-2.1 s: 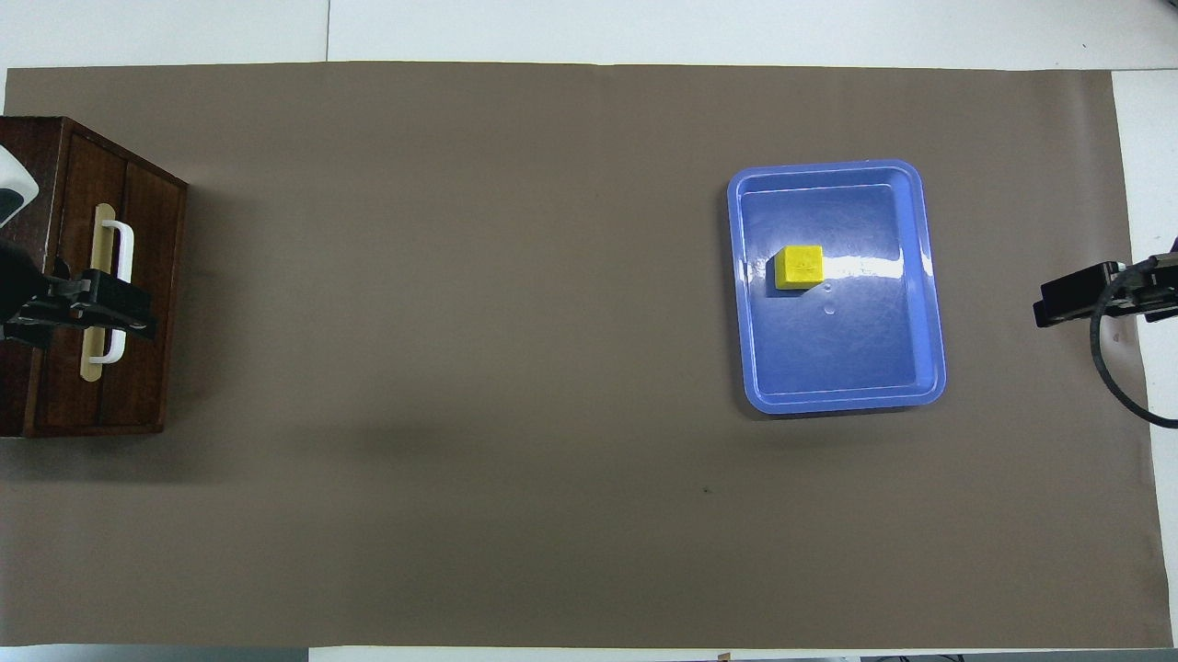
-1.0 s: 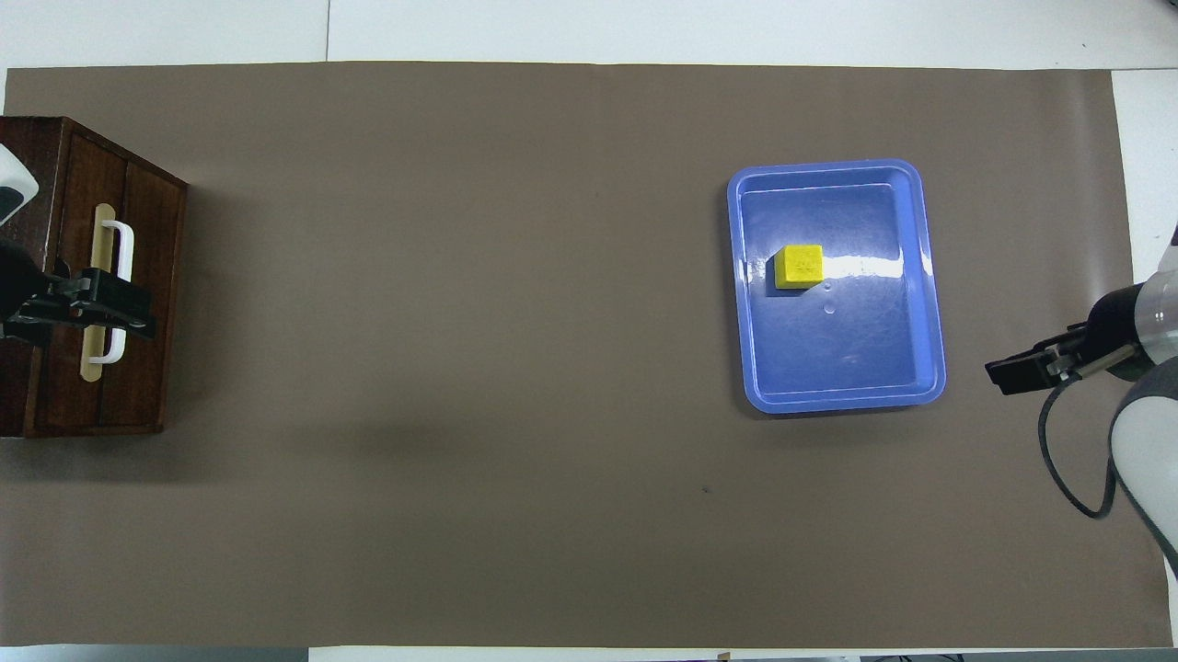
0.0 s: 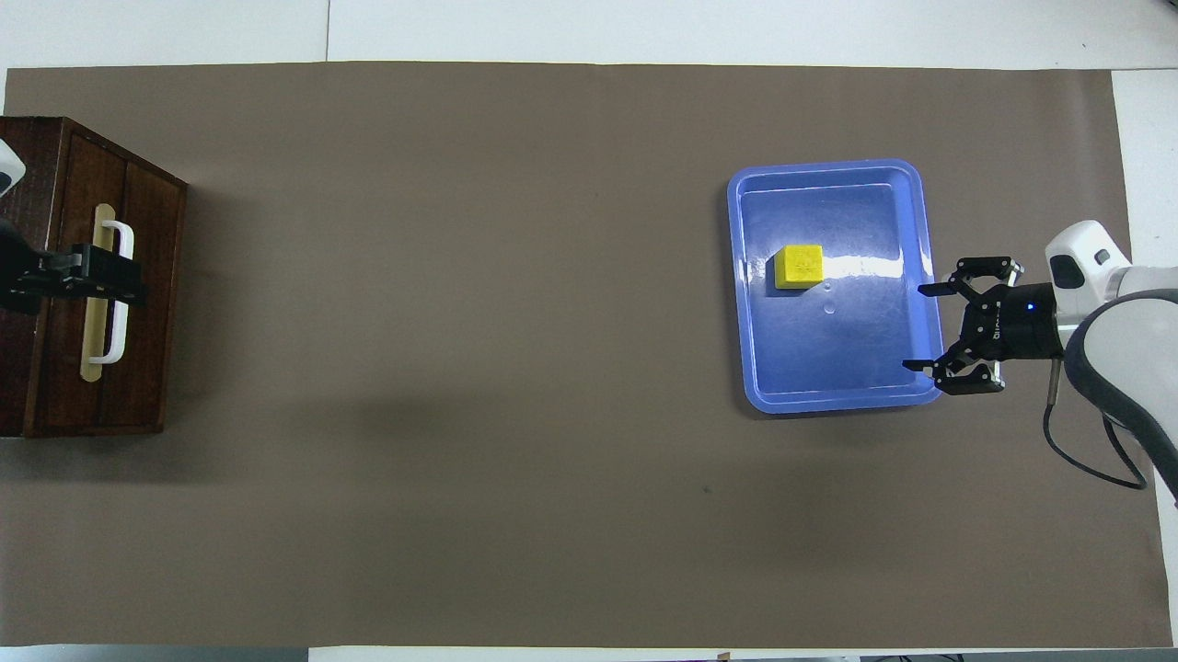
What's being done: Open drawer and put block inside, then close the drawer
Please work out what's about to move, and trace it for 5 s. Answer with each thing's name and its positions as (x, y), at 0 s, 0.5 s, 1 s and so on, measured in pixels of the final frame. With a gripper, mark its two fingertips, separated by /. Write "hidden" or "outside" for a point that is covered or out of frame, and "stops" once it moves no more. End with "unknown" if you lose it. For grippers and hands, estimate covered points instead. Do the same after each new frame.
yellow block: (799, 267) (799, 267) (799, 267) (799, 267) (799, 267) (799, 267) (795, 264) (782, 253) (750, 248) (698, 248) (594, 256)
wooden drawer with white handle: (37, 283) (37, 283) (37, 283) (37, 283) (37, 283) (53, 282) (112, 279) (136, 278) stops
robot's left gripper: (137, 299)/(38, 307) (156, 269)/(57, 266) (205, 280)/(119, 276) (199, 284)/(113, 277) (203, 285)/(119, 278) (225, 274)/(143, 265) (308, 270)/(231, 262) (324, 271)/(247, 263) (314, 244)/(229, 255) (319, 234)/(251, 287) (315, 203)/(302, 285)
robot's right gripper: (921, 293)/(907, 362) (878, 251)/(873, 321) (838, 216)/(840, 282) (811, 217)/(818, 282) (806, 228)/(814, 292) (804, 230)/(812, 294) (800, 239)/(805, 283) (787, 232)/(790, 270) (759, 233)/(762, 272) (703, 228)/(705, 268) (584, 235)/(584, 278)

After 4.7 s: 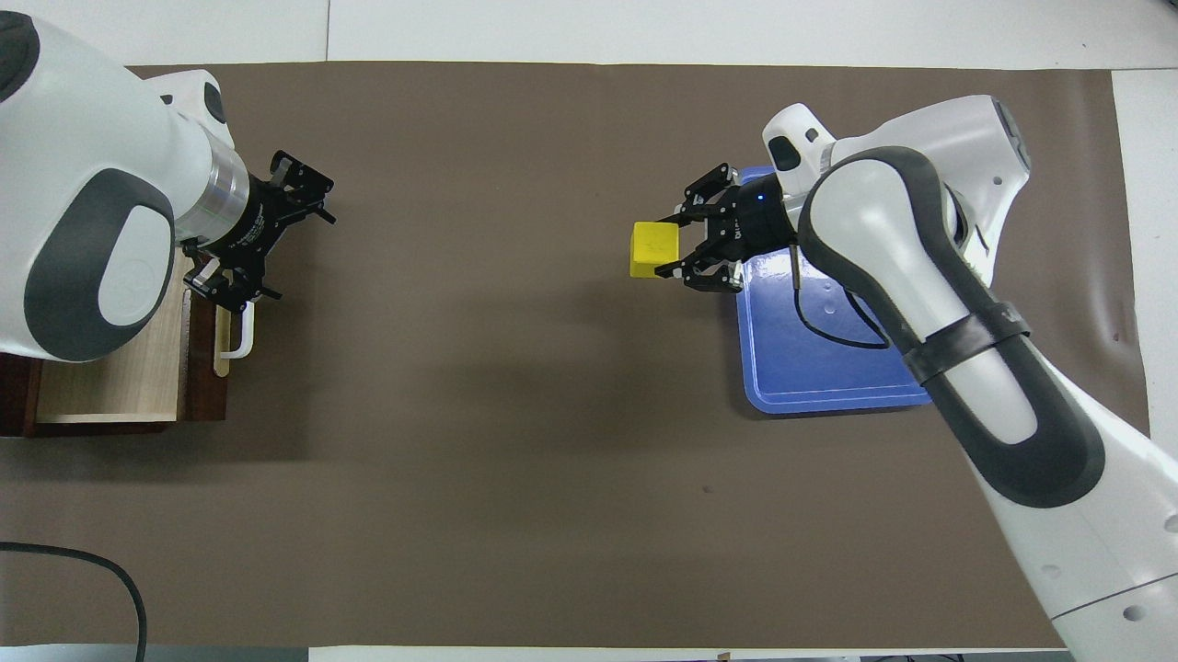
yellow block: (655, 248) (555, 260) (490, 276) (492, 276) (493, 277) (491, 281) (454, 275) (310, 255) (153, 251) (136, 273) (153, 292)
robot's left gripper: (324, 219)/(275, 288) (338, 206)/(338, 288) (435, 249)/(442, 326) (458, 244)/(472, 322) (475, 258)/(483, 312) (475, 258)/(483, 312) (451, 259)/(460, 303) (291, 221)/(295, 271) (82, 222)/(82, 273) (114, 247)/(114, 293) (116, 246)/(112, 315)
robot's right gripper: (656, 229)/(655, 269) (547, 239)/(545, 283) (495, 253)/(494, 299) (494, 255)/(491, 300) (493, 259)/(491, 304) (493, 259)/(491, 304) (524, 224)/(518, 304) (536, 222)/(530, 302) (684, 193)/(672, 272) (883, 193)/(848, 272) (1030, 247)/(962, 303)

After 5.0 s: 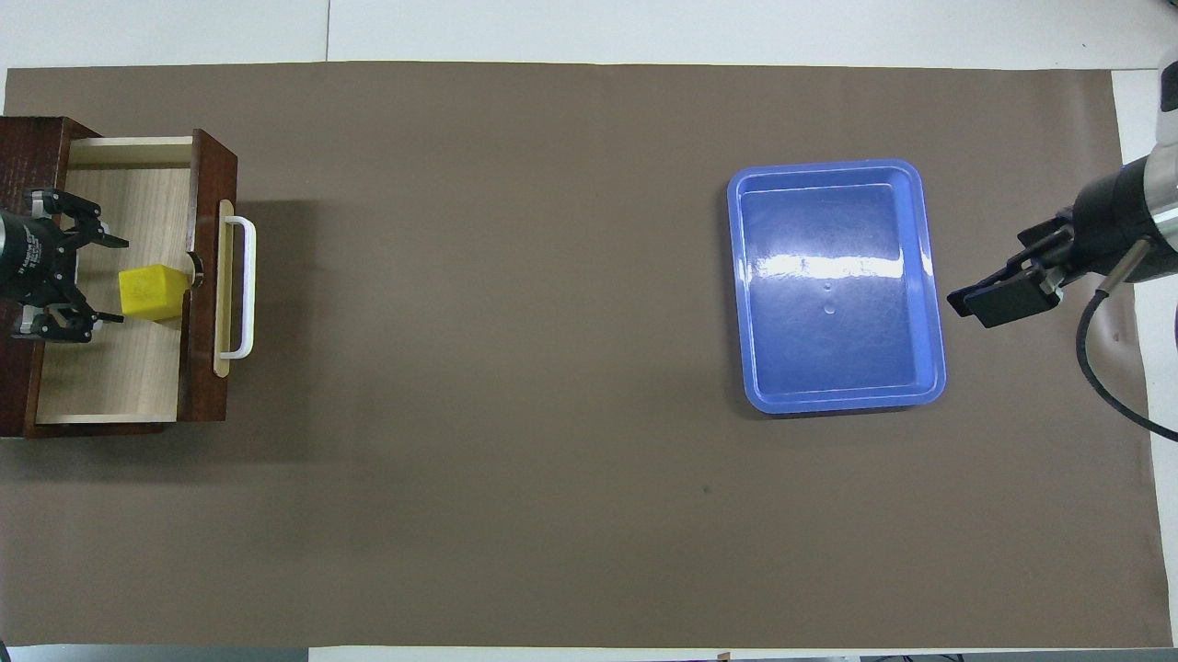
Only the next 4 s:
wooden drawer with white handle: (136, 278) (136, 278) (128, 278) (81, 280) (41, 282) stops
robot's left gripper: (119, 249)/(115, 315) (242, 227)/(232, 308) (223, 245)/(220, 320) (159, 243)/(158, 318) (83, 243)/(84, 319) (66, 219)/(37, 304) (137, 269)/(48, 315) (155, 298)/(59, 319) (149, 303)/(51, 311)
robot's right gripper: (1025, 244)/(959, 302) (1095, 290)/(999, 311) (1099, 307)/(1003, 312) (1108, 294)/(1010, 300) stops

